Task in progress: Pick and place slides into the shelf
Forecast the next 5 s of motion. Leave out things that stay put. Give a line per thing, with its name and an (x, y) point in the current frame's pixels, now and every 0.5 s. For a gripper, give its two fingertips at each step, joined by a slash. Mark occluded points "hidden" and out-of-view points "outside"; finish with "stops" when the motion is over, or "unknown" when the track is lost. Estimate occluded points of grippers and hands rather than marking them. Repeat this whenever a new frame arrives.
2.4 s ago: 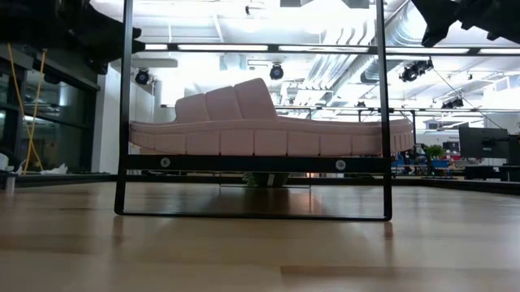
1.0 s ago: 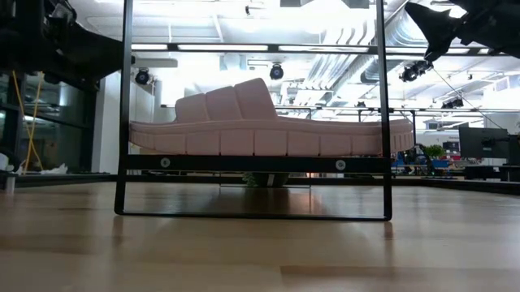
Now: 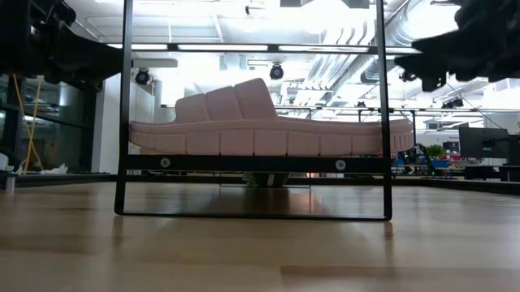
robot's left gripper: (137, 65)/(132, 59) (139, 70)/(133, 65) (138, 69)/(131, 64) (136, 75)/(125, 73) (127, 88)/(112, 87) (129, 72)/(115, 71) (131, 58)/(119, 55) stops
robot's right gripper: (407, 47)/(392, 61) (406, 92)/(393, 100) (419, 108)/(401, 113) (423, 109)/(403, 113) (429, 111)/(406, 115) (429, 110)/(406, 114) (426, 101)/(404, 105) (417, 112)/(401, 115) stops

